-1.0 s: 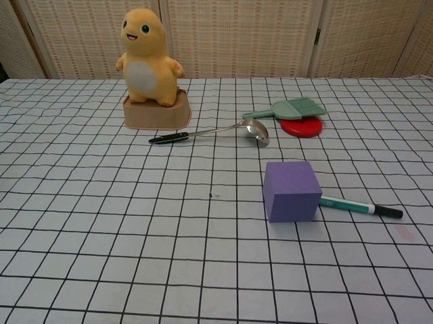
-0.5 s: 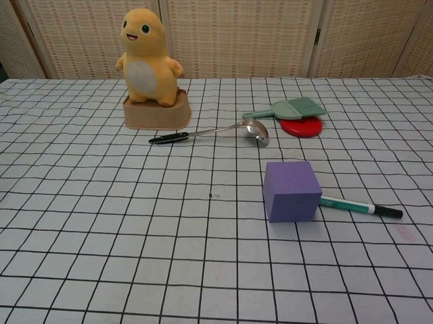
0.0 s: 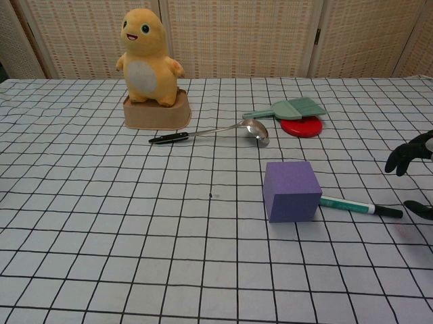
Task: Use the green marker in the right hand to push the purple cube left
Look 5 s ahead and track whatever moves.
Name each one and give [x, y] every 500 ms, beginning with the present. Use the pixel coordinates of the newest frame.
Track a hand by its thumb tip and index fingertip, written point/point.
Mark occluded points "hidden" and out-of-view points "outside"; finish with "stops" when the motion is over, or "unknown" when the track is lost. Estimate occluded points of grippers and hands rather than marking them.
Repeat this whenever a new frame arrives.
green marker with black cap: [357, 207] [357, 207] [357, 207] [358, 210] [360, 214] [360, 216] [361, 220] [359, 221] [362, 219] [376, 190] [357, 196]
five-fingered robot hand: [405, 203]/[388, 170] [361, 207]/[350, 185] [350, 212]/[342, 193] [346, 215]/[340, 200] [344, 218]/[340, 207] [344, 221]/[340, 210] [345, 224]/[341, 213] [343, 224]/[340, 213] [347, 222]/[343, 212] [361, 192]/[358, 182] [339, 198]/[336, 189]

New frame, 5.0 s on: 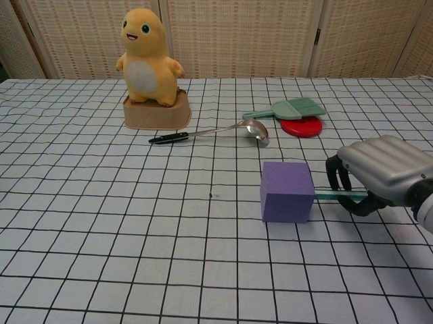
purple cube: [287, 192] [252, 193] [212, 191] [178, 188] [149, 186] [126, 188] [116, 189] stops
green marker with black cap: [357, 196] [323, 199] [283, 197] [248, 190] [217, 187] [196, 188] [202, 181] [290, 172] [386, 192] [387, 226] [388, 232]
five-fingered robot hand: [339, 198]/[336, 189] [305, 202]/[301, 193] [267, 200]/[263, 190] [232, 194]/[229, 184] [202, 191]/[199, 181] [180, 192]/[177, 182] [185, 185]/[183, 175] [272, 175]/[269, 166] [373, 192]/[361, 174] [381, 210]/[346, 158] outside

